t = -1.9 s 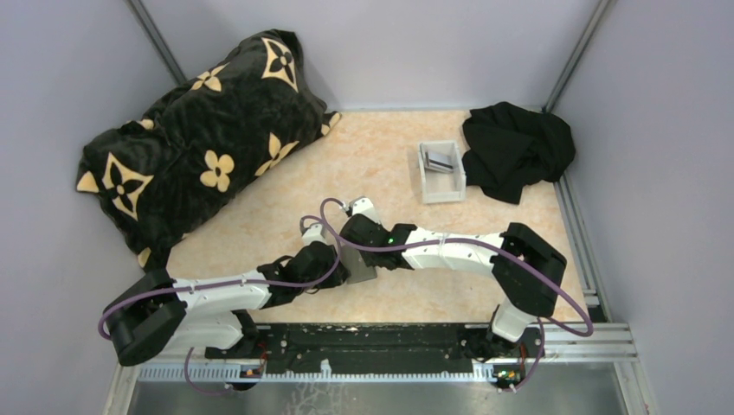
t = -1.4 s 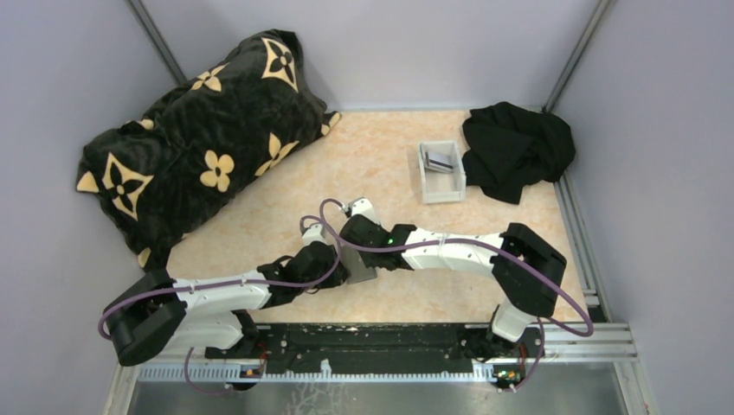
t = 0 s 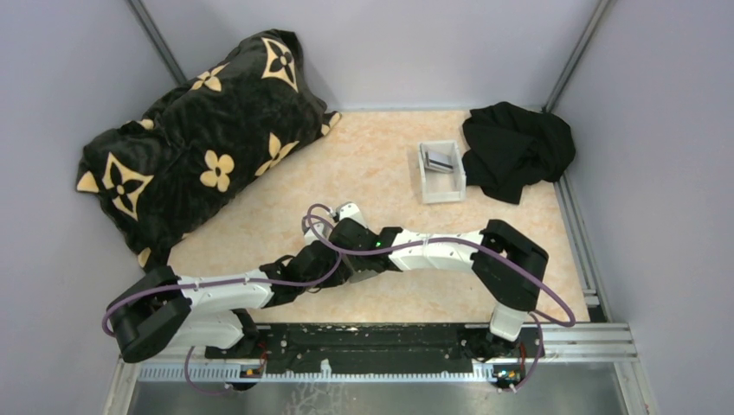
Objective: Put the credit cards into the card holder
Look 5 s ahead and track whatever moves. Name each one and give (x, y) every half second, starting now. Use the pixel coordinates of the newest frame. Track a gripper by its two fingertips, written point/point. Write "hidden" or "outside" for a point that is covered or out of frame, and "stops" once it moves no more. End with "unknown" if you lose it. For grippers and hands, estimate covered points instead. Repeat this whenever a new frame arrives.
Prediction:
robot's left gripper: (346, 272)/(351, 271) (346, 272)/(351, 271) (346, 272)/(351, 271) (346, 272)/(351, 271) (346, 272)/(351, 271) (346, 272)/(351, 271) (346, 272)/(351, 271) (343, 270)/(351, 269) (342, 264)/(357, 262) stops

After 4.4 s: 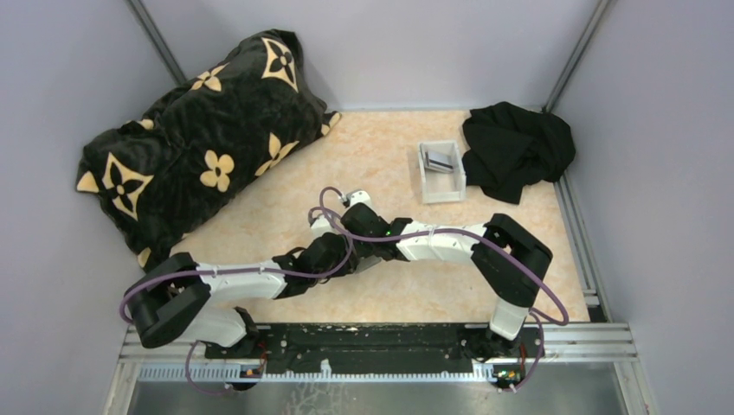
grey card holder: (364, 252) (364, 252) (364, 250) (365, 245) (364, 240) (364, 234) stops
robot's left gripper: (347, 260)/(358, 258) (348, 259)/(358, 257) (349, 259)/(359, 257) (351, 258)/(361, 257) (358, 255)/(365, 253) (358, 256)/(364, 255) (354, 256)/(364, 252) (320, 254)/(337, 246) (324, 237)/(339, 227) (326, 245)/(339, 237) (337, 238)/(350, 231)
robot's right gripper: (361, 244)/(361, 244) (361, 245)/(361, 244) (361, 245)/(361, 245) (361, 241)/(362, 241) (364, 236)/(364, 236) (361, 231)/(361, 231) (357, 227)/(357, 227) (360, 227)/(365, 225) (364, 214)/(369, 212) (378, 215)/(378, 215) (379, 221)/(379, 221)

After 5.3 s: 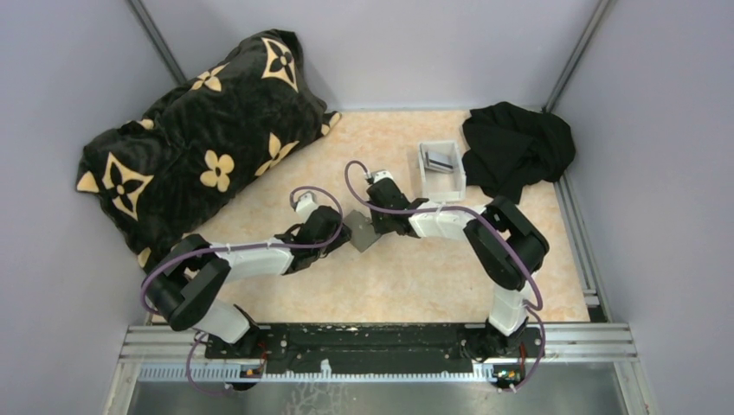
robot's right gripper: (377, 225)/(377, 225) (376, 234)/(376, 234) (372, 227)/(378, 225) (358, 218)/(365, 215) (359, 223)/(366, 220) (363, 222)/(365, 222) stops

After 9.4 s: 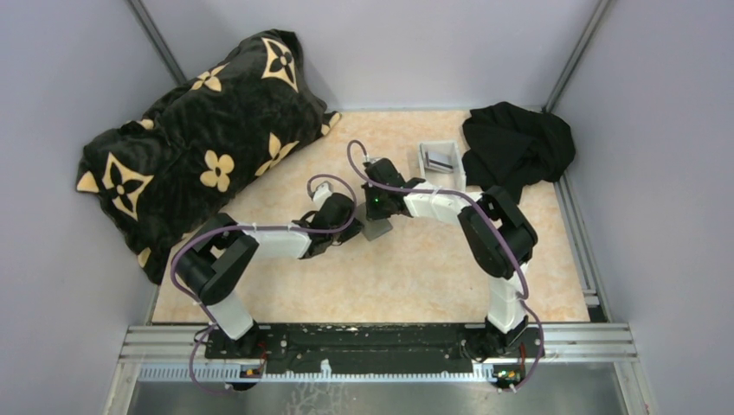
robot's right gripper: (369, 216)/(369, 216) (368, 214)/(368, 214) (368, 214)/(369, 214) (368, 216)/(368, 216) (369, 216)/(369, 216) (375, 210)/(375, 210) (375, 209)/(375, 209) (375, 211)/(377, 212) (379, 215)/(381, 216) (387, 217)/(390, 217) (379, 214)/(386, 212)

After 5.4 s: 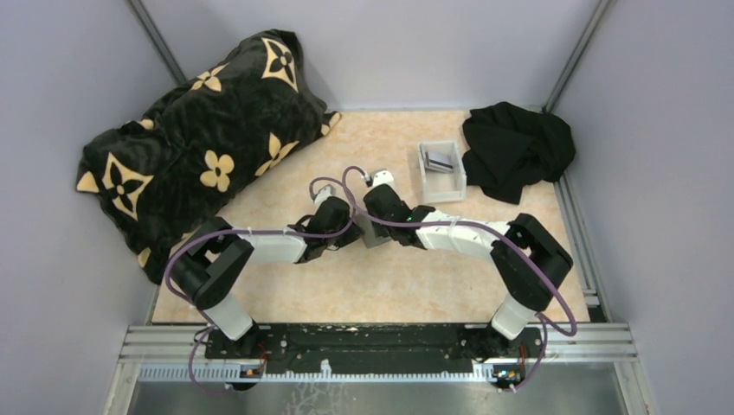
robot's right gripper: (377, 223)/(386, 220) (378, 224)/(385, 221) (378, 218)/(390, 215) (395, 218)/(406, 218) (388, 219)/(398, 222) (382, 216)/(390, 220) (381, 219)/(389, 223) (380, 220)/(387, 223) stops

